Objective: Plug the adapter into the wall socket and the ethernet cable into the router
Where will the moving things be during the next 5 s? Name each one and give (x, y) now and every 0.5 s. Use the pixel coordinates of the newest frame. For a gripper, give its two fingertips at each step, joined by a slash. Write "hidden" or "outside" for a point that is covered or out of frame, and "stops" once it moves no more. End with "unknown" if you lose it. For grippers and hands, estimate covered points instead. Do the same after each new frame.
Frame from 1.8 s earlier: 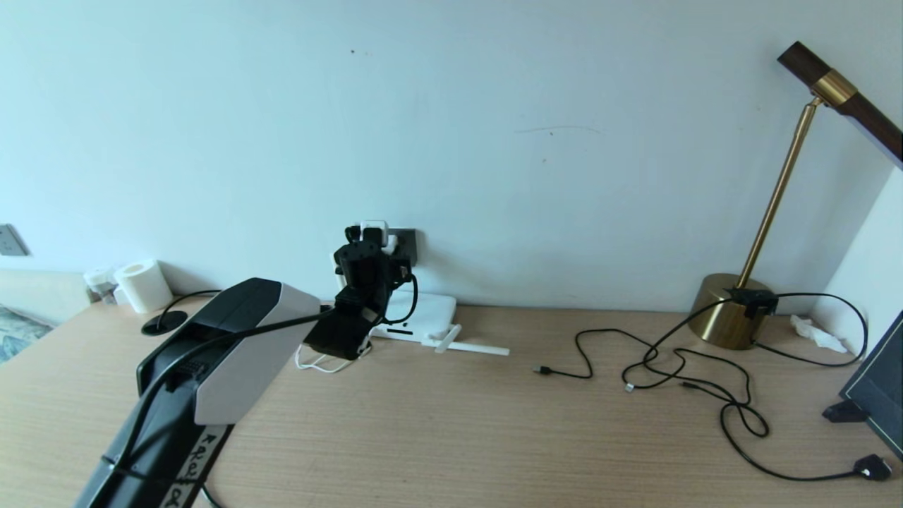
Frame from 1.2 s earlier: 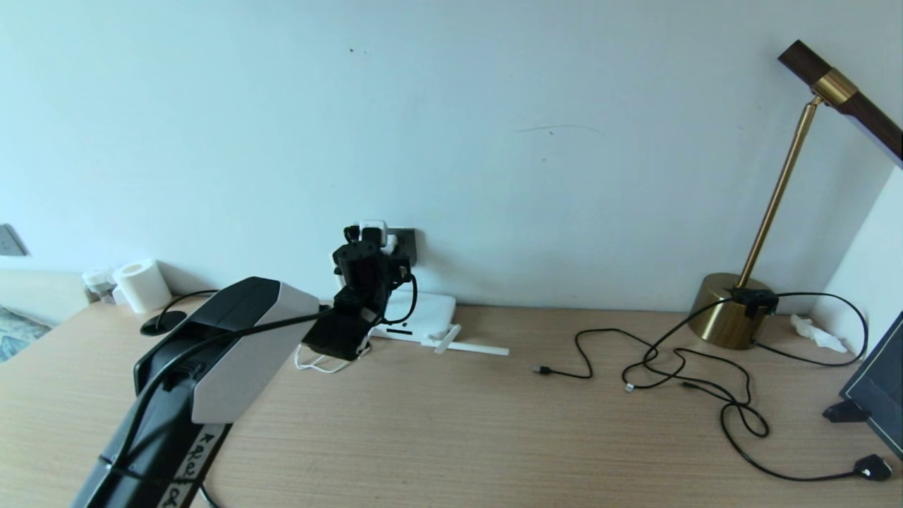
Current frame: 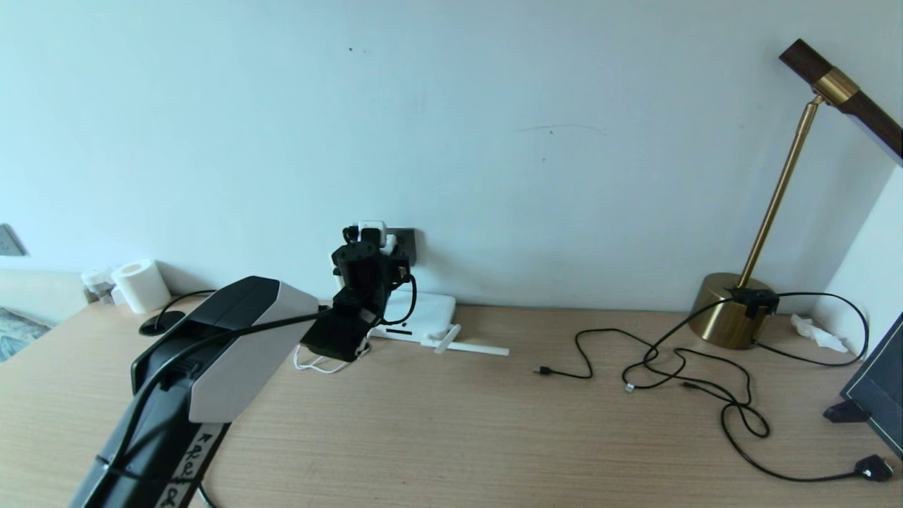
robot's left gripper: (379, 252)/(392, 253) (380, 253)/(393, 253) (376, 255)/(397, 255) (368, 254)/(406, 255) (366, 256)/(411, 258) (366, 285)/(406, 291) (352, 314)/(354, 315) (283, 495)/(284, 498) outside (290, 503)/outside (298, 485)/outside

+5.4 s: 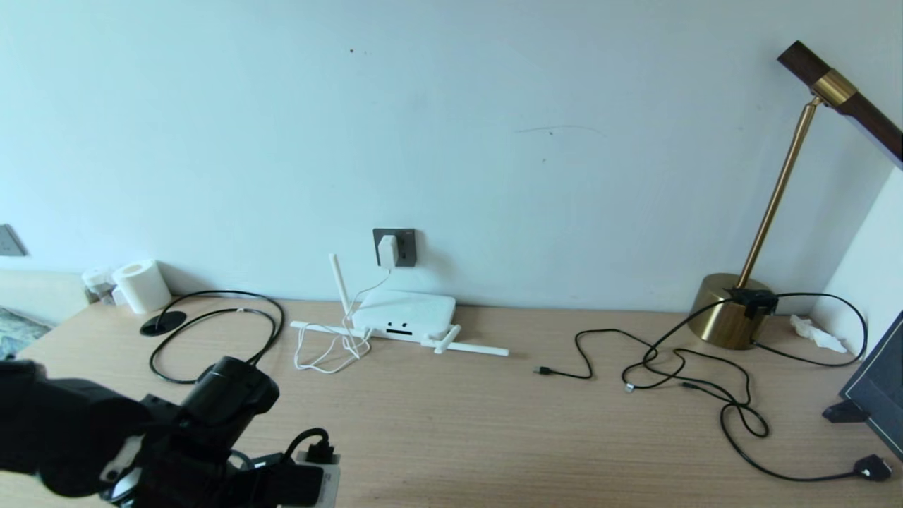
robot's left gripper: (299, 490)/outside (296, 495)/outside (298, 497)/outside (301, 496)/outside (300, 507)/outside outside outside outside outside outside outside

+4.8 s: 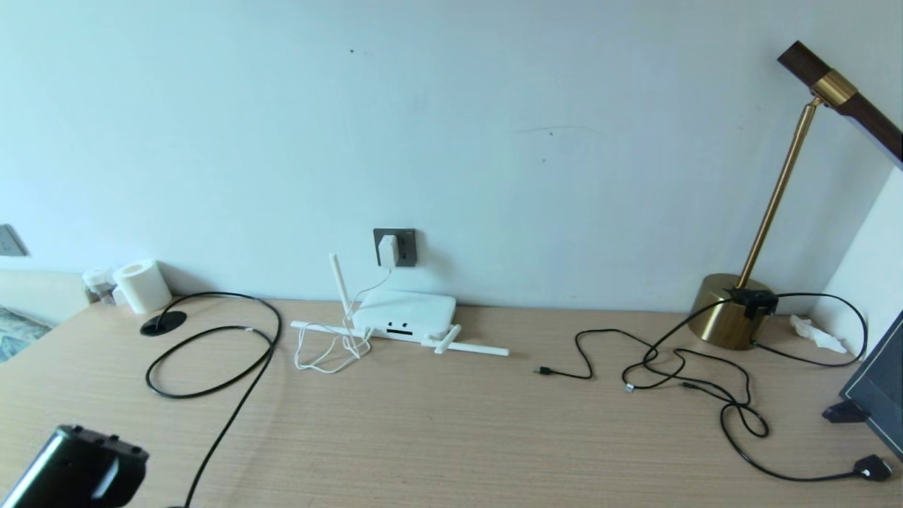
black ethernet cable: (217, 370) (217, 371) (216, 372) (216, 370) (222, 364) (240, 347) (260, 335) (285, 336) (305, 338) stops
robot's left gripper: outside outside outside outside (315, 495)/(314, 499) (384, 381)/(384, 384) (444, 337)/(445, 340) (480, 342)/(480, 345) (509, 352)/(509, 356) (519, 359)/(519, 363) (522, 363)/(522, 367)
robot's right gripper: outside outside outside outside outside (797, 359)/(801, 360) (624, 305)/(640, 317) (575, 327)/(597, 338) (556, 330)/(578, 338) (546, 328)/(568, 343) (542, 342)/(563, 352)

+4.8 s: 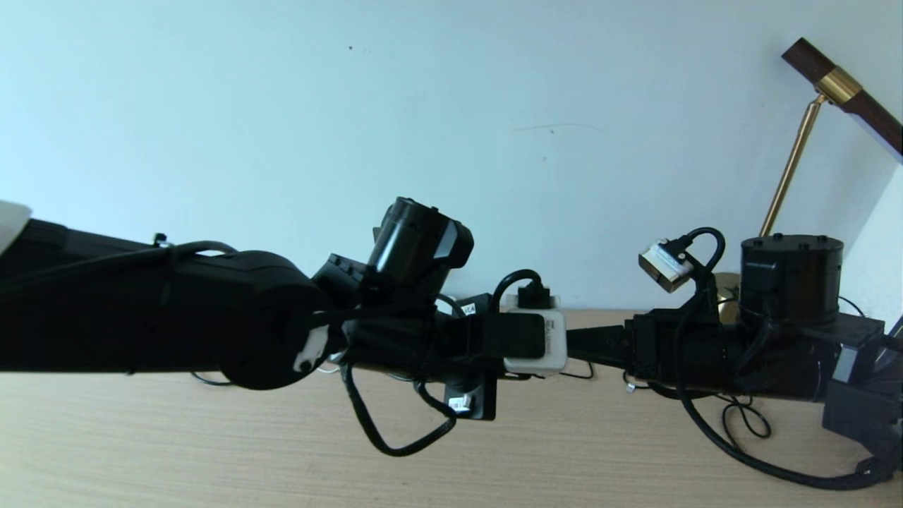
black ethernet cable: (310, 341) (310, 343) (310, 344) (310, 345) (310, 345) (310, 346) (310, 346) (305, 343) (292, 337) (285, 338) (278, 339)
robot's left gripper: (521, 363)/(521, 367) (522, 362)/(522, 366) (522, 362)/(522, 366) (521, 364)/(522, 368) (521, 370)/(521, 374) (520, 372)/(520, 376) (517, 369)/(518, 385) (520, 328)/(526, 395) (467, 314)/(477, 405) (429, 271)/(448, 363) (416, 274)/(435, 371)
robot's right gripper: (543, 333)/(565, 344) (540, 352)/(561, 359) (534, 360)/(554, 365) (544, 364)/(546, 364) (544, 366)/(546, 366) (544, 366)/(546, 366) (544, 365)/(546, 365) (546, 359)/(547, 360) (525, 320)/(526, 325) (522, 316)/(522, 323) (486, 321)/(487, 328)

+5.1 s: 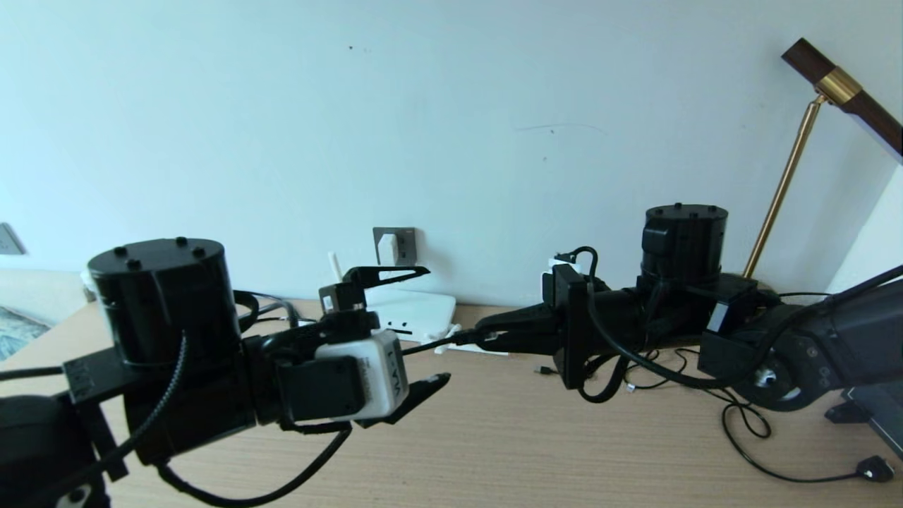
black ethernet cable: (277, 339) (275, 336) (273, 334) (273, 333) (273, 333) (274, 333) (269, 336) (264, 340) (259, 342) (253, 341) (247, 340)
robot's left gripper: (416, 273)/(435, 370) (417, 263)/(438, 361) (421, 256)/(442, 354) (426, 254)/(448, 352) (428, 261)/(447, 351) (439, 311)/(440, 317) (442, 311)/(443, 318) (434, 330)/(436, 337) (373, 349)/(377, 353) (341, 378)/(346, 380) (360, 348)/(364, 352)
robot's right gripper: (482, 324)/(482, 331) (472, 327)/(473, 334) (470, 314)/(470, 322) (470, 316)/(470, 323) (468, 322)/(469, 329) (468, 319)/(469, 326) (468, 315)/(470, 333) (486, 281)/(490, 346) (665, 200)/(636, 278) (745, 248)/(763, 280) (690, 268)/(689, 318)

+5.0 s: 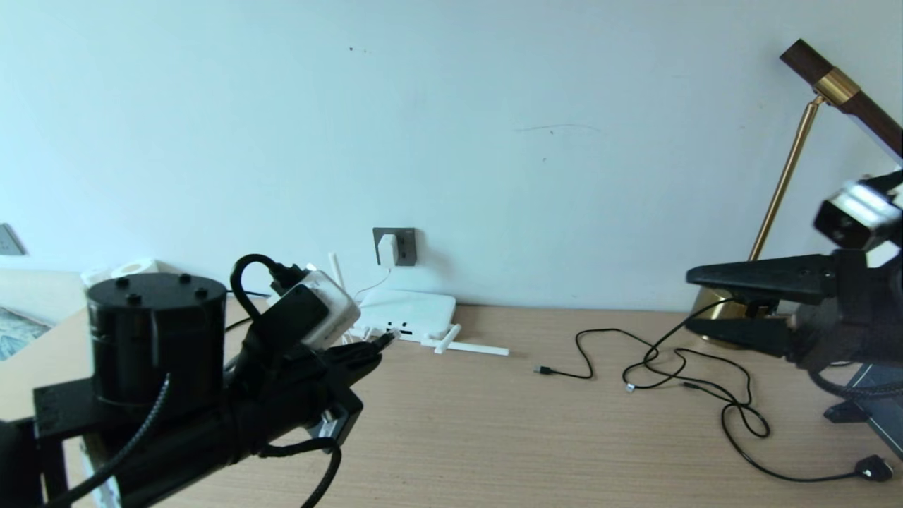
black ethernet cable: (247, 340) (261, 331) (297, 331) (308, 333) (312, 332) (308, 326) stops
robot's left gripper: (360, 348)/(364, 352) (403, 306)/(406, 312) (503, 303)/(504, 310) (516, 308)/(517, 315) (527, 306)/(528, 313) (516, 289)/(517, 295) (509, 268)/(510, 275) (502, 270)/(503, 276) (500, 265)/(501, 271) (504, 270)/(505, 276) (506, 271)/(508, 277)
robot's right gripper: (690, 268)/(689, 318) (586, 302)/(595, 356) (592, 317)/(597, 321) (603, 322)/(598, 316) (604, 328)/(593, 320) (603, 242)/(577, 318) (580, 220)/(561, 323) (555, 211)/(544, 311) (548, 215)/(539, 313) (551, 214)/(541, 313) (547, 258)/(545, 276)

